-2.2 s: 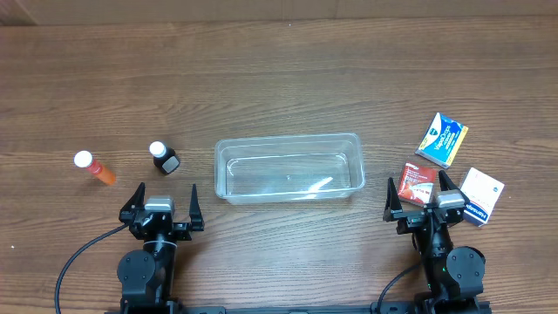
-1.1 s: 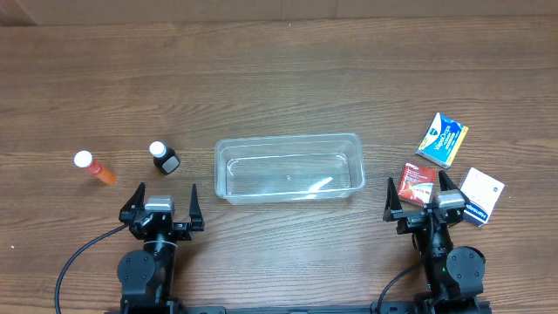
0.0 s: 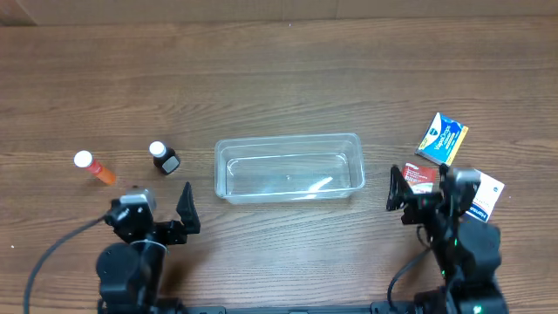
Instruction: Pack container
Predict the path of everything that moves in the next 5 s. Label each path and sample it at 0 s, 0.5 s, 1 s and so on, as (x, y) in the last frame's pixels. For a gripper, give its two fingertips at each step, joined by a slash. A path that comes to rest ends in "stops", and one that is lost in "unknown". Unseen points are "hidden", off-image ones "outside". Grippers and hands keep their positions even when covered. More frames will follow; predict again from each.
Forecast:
dark bottle with white cap: (165, 158) (165, 158) (165, 158) (165, 158) (166, 157) (168, 155) (206, 146) (234, 169) hidden (237, 161) (236, 159)
robot's left gripper: (139, 191)/(187, 187) (136, 180)/(185, 168) (130, 151)/(178, 143) (145, 157)/(185, 154) (158, 160)/(174, 159) (158, 160)/(170, 159) (202, 155)/(215, 150) (235, 172)/(244, 164) (235, 171)/(243, 163) (230, 163)/(256, 142) (128, 142)/(173, 111)
robot's right gripper: (394, 167)/(439, 166) (388, 143)/(434, 147) (386, 144)/(431, 148) (386, 144)/(432, 148) (386, 144)/(432, 148) (386, 145)/(432, 149) (413, 138)/(462, 149) stops

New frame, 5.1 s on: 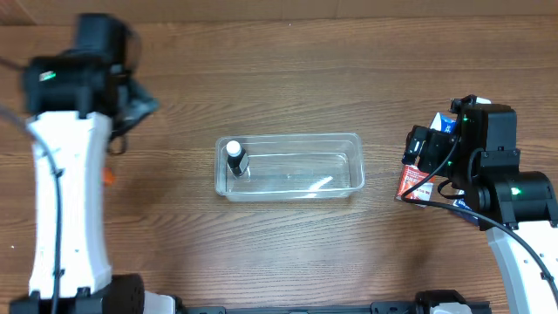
orange tube with white cap: (95, 168) (95, 168) (95, 168) (94, 170) (96, 160) (175, 152) (227, 159) (229, 173) (228, 179) stops
robot's left gripper: (88, 151)/(130, 113) (55, 181)/(87, 141) (87, 188)/(115, 160) (87, 179)/(102, 165) (93, 179)/(101, 172) (174, 140)/(185, 136) (226, 181)/(236, 179) (228, 178)/(238, 177) (222, 181)/(242, 177) (187, 159)/(230, 151) (112, 140)/(164, 117)
robot's right gripper: (410, 138)/(458, 149) (410, 138)/(457, 149) (410, 138)/(457, 149) (408, 138)/(456, 149) (408, 138)/(456, 149) (408, 138)/(456, 149) (408, 138)/(456, 149) (408, 138)/(456, 149) (408, 138)/(456, 149) (408, 138)/(456, 149) (463, 102)/(511, 127)

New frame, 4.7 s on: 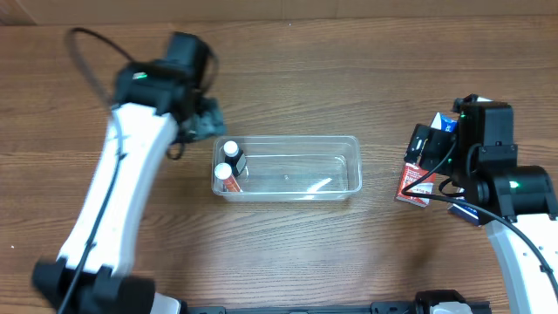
blue and yellow VapoDrops box: (442, 140) (442, 140) (442, 140) (442, 140) (441, 132) (421, 111) (334, 145) (331, 154) (328, 164) (325, 172) (325, 172)
robot's left gripper: (157, 144)/(206, 129) (115, 138)/(167, 117) (122, 138)/(172, 118) stops
robot's right gripper: (415, 137)/(463, 150) (454, 110)/(495, 134) (427, 131)/(462, 151) (423, 140)/(455, 158) (427, 141)/(453, 155) (402, 109)/(437, 118) (323, 156)/(356, 153) (320, 170)/(350, 169) (317, 172)/(354, 171) (367, 102)/(415, 113) (492, 166)/(526, 200)

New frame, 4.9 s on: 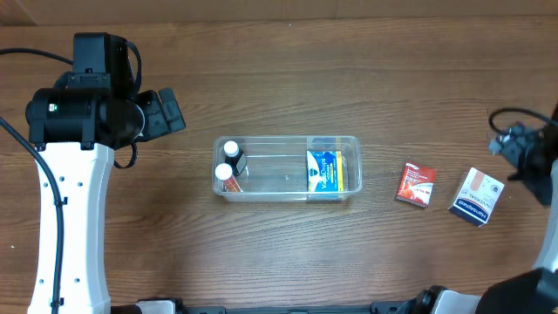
white and navy Hansaplast box: (477, 197) (477, 197) (475, 196) (485, 174) (367, 164) (295, 160) (290, 164) (286, 169) stops
robot's right gripper: (498, 151)/(534, 187) (470, 178)/(503, 207) (456, 192)/(483, 214) (466, 166)/(491, 187) (336, 127)/(371, 126) (270, 171)/(302, 166) (272, 164)/(305, 162) (271, 169)/(312, 167) (280, 170)/(321, 167) (422, 115)/(467, 138) (401, 176)/(440, 190)

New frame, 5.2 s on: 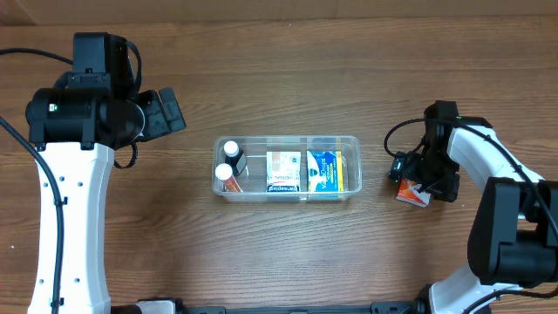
red medicine box: (416, 184) (408, 177) (369, 139) (323, 149) (326, 164) (327, 172) stops
robot's left gripper: (125, 137)/(175, 117) (125, 137)/(175, 117) (125, 137)/(175, 117) (125, 137)/(175, 117) (125, 137)/(175, 117) (125, 137)/(175, 117) (117, 124)/(170, 109) (132, 148)/(188, 141) (137, 210)/(190, 202) stops
robot's right gripper: (395, 183)/(434, 197) (401, 186)/(426, 195) (387, 113)/(415, 118) (313, 156)/(338, 153) (315, 177)/(340, 176) (312, 141)/(356, 140) (419, 58)/(464, 78) (423, 122)/(470, 140) (405, 179)/(450, 192) (405, 173)/(451, 184) (399, 180)/(444, 178)

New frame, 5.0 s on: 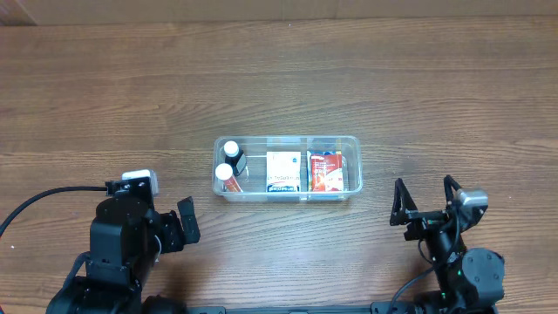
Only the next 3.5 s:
robot's left gripper: (138, 212)/(190, 203) (138, 212)/(190, 203) (138, 212)/(190, 203) (137, 214)/(189, 205) (132, 202)/(180, 193) (147, 185)/(195, 187) stops

